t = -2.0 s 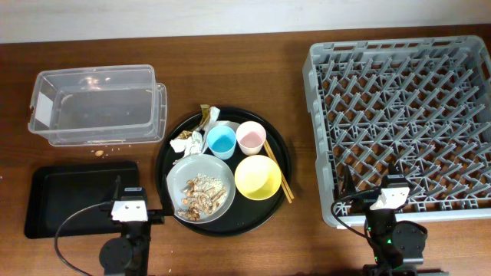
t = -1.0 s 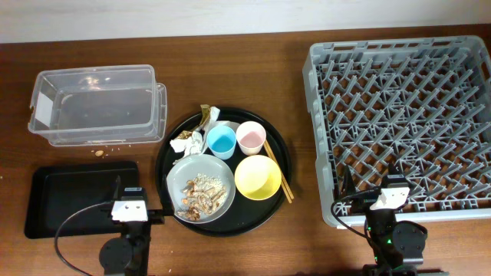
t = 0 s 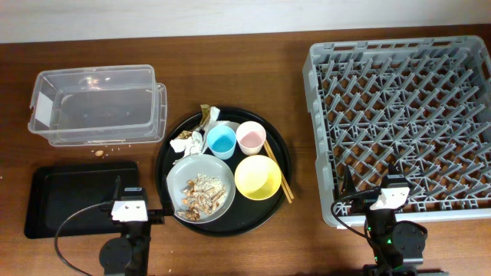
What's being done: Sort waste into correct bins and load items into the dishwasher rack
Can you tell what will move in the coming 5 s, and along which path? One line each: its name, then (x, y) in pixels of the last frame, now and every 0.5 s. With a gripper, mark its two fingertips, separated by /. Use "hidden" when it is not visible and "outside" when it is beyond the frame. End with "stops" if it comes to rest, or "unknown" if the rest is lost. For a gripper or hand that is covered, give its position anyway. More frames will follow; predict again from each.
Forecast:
robot's right gripper: (348, 166)/(388, 164) (332, 171)/(367, 162) (329, 186)/(334, 170) (319, 156)/(335, 147) (233, 170)/(271, 156) (218, 177)/(253, 168) (220, 179)/(252, 174) (229, 182)/(248, 180) (234, 185)/(245, 184) (234, 185)/(244, 184) (234, 187)/(239, 186)

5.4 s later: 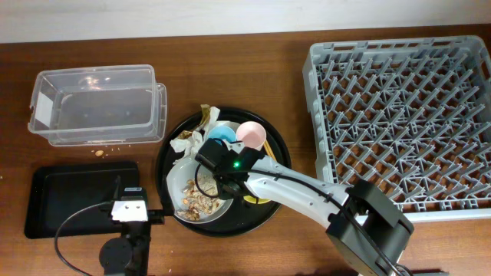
yellow bowl: (258, 181) (282, 159) (305, 138) (462, 132) (462, 86) (442, 86) (400, 81) (379, 88) (384, 96) (386, 109) (386, 117)
robot's right gripper: (237, 186)/(237, 186) (237, 185)/(237, 185) (281, 130)/(281, 130) (455, 103)/(455, 104) (469, 73)/(469, 73) (458, 76)/(458, 76) (415, 72)/(414, 72) (387, 77)/(387, 77) (395, 84)/(395, 84) (429, 95)/(430, 102) (412, 95)/(412, 96)

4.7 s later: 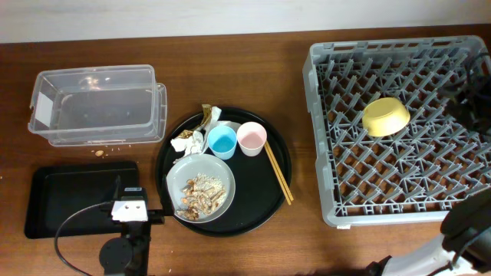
blue cup: (222, 142) (222, 142) (222, 142) (222, 142) (222, 142) (222, 142) (222, 142) (222, 142) (220, 139) (215, 133) (323, 57)
robot's right gripper: (440, 89)/(447, 105) (395, 98)/(395, 98) (397, 110)/(397, 110) (413, 118)/(413, 118) (308, 92)/(343, 96) (223, 125)/(247, 119) (198, 142)/(216, 135) (203, 145)/(219, 139) (207, 147)/(213, 145) (201, 134)/(201, 134) (324, 46)/(324, 46)

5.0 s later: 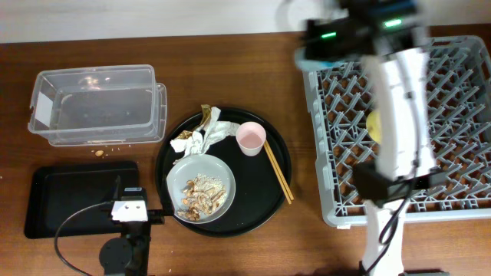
blue cup: (316, 57) (374, 72) (351, 100) (351, 115) (350, 130) (351, 140) (355, 138) (367, 154) stops
robot's right gripper: (313, 48)/(313, 48) (372, 62)/(373, 62) (353, 95)/(353, 95) (359, 130)/(359, 130) (365, 128)/(365, 128) (358, 132)/(358, 132) (367, 129)/(368, 131) (397, 150)/(402, 155) (329, 126)/(342, 127) (238, 143)/(263, 137) (230, 137)/(245, 131)

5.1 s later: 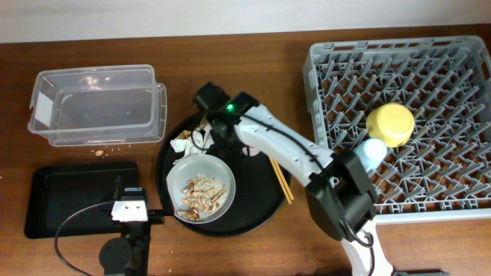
pink cup: (251, 138) (249, 133) (330, 97) (365, 104) (383, 123) (390, 131) (391, 133) (392, 136) (398, 143) (404, 150) (409, 155)
robot's right gripper: (228, 144)/(242, 138) (237, 144)/(237, 143) (307, 85)/(307, 85) (410, 118)/(410, 118) (397, 120)/(397, 120) (403, 122)/(403, 122) (403, 119)/(403, 119) (411, 128)/(411, 128) (435, 139)/(432, 148) (451, 130)/(459, 151) (344, 133)/(348, 133)

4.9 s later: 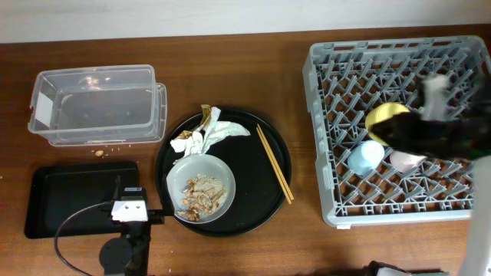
wooden chopstick: (273, 166) (273, 166) (273, 166) (273, 166) (273, 166) (271, 166) (264, 164) (267, 146) (331, 103) (331, 121) hidden
robot's right gripper: (371, 128)/(378, 131) (277, 143)/(293, 139) (256, 156)/(271, 152) (258, 156)/(270, 153) (261, 160)/(273, 157) (261, 162)/(272, 158) (262, 164)/(263, 164) (256, 144)/(256, 144) (341, 79)/(341, 79) (329, 102)/(339, 102) (292, 118)/(315, 114)

